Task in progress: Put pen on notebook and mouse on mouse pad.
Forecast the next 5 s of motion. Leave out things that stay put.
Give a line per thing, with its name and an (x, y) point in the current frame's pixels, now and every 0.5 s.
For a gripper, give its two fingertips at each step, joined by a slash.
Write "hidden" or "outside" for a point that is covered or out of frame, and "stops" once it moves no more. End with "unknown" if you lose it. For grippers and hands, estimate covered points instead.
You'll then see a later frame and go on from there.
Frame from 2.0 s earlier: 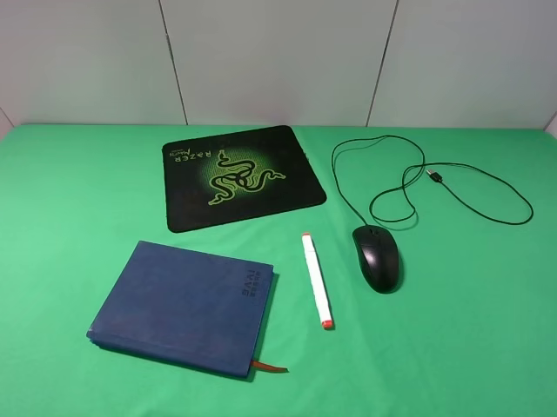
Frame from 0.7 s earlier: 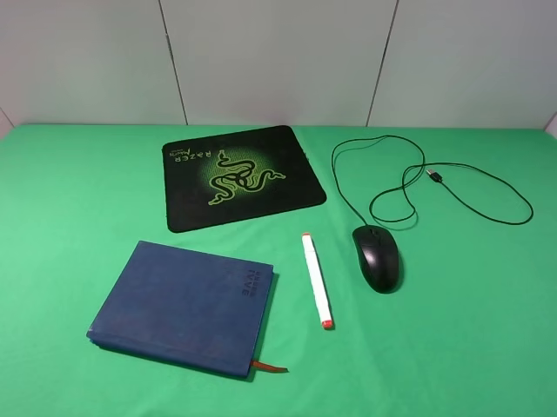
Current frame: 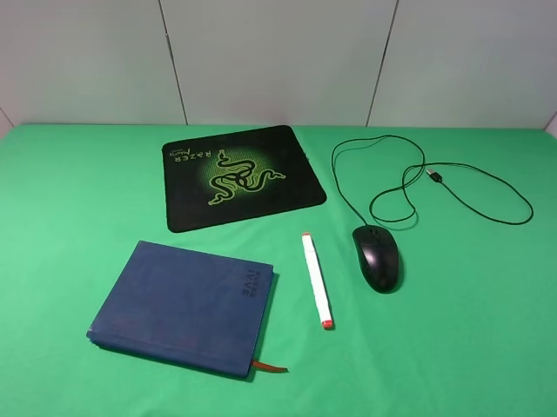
black wired mouse: (377, 258) (377, 258) (377, 258) (377, 258) (377, 258) (371, 257) (368, 257) (365, 253) (366, 252) (348, 206) (321, 142)
black robot gripper: outside (439, 190)/(515, 175) (408, 222)/(480, 207) (382, 235)/(445, 220) (357, 252)/(414, 239) (342, 267)/(398, 250) (343, 270)/(394, 252) (350, 265)/(387, 253) (351, 264)/(388, 252) (334, 217)/(373, 207) (310, 152)/(350, 144)

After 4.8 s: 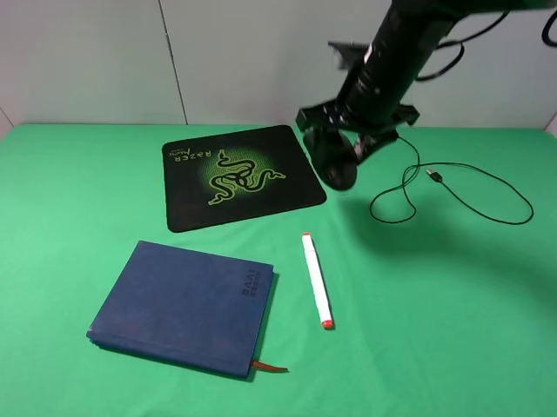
black wired mouse: (329, 158) (310, 118) (275, 146) (266, 166) (270, 172) stops
black robot gripper: (318, 169)/(359, 159) (298, 127)/(338, 121) (262, 154)/(296, 147) (254, 173)/(283, 165) (252, 180)/(291, 167) (247, 177)/(297, 162) (251, 143)/(306, 129) (259, 99)/(321, 87) (306, 164)/(371, 145) (330, 235)/(396, 214) (309, 252)/(376, 231)

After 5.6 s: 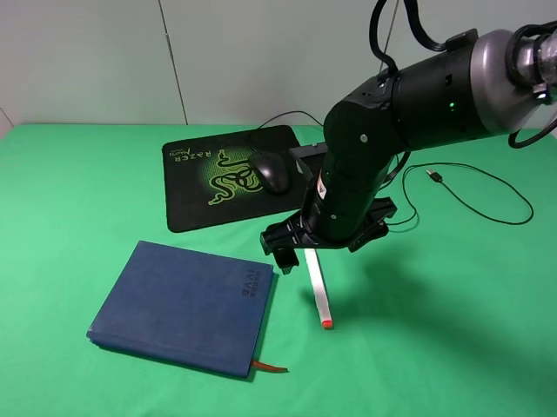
white pen with red ends: (317, 280) (317, 280) (317, 280) (320, 279) (332, 275) (332, 264) (312, 259) (267, 247) (213, 265) (194, 289) (195, 290)
black robot gripper: (286, 272)/(353, 249) (290, 273)/(356, 249) (295, 278)/(358, 253) (304, 282)/(355, 260) (327, 278)/(338, 273) (326, 266)/(337, 261) (305, 258)/(317, 252) (259, 246)/(271, 240) (205, 267)/(217, 259) (188, 292)/(199, 284) (174, 304)/(214, 275)

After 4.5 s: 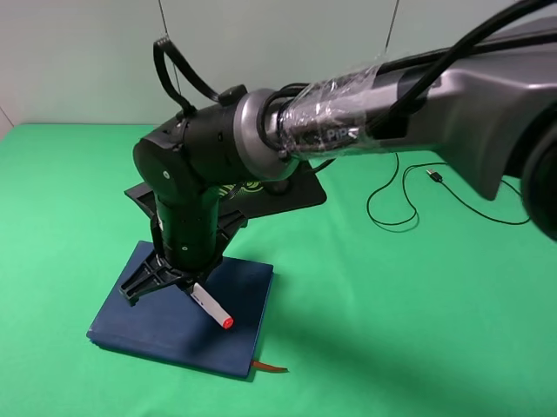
black robot gripper: (188, 292)/(199, 284) (174, 305)/(215, 275) (163, 310)/(223, 266) (155, 303)/(219, 257) (151, 274)/(220, 219) (123, 194)/(215, 136) (239, 232)/(316, 162) (360, 276)/(422, 193) (468, 258)/(531, 193) outside outside

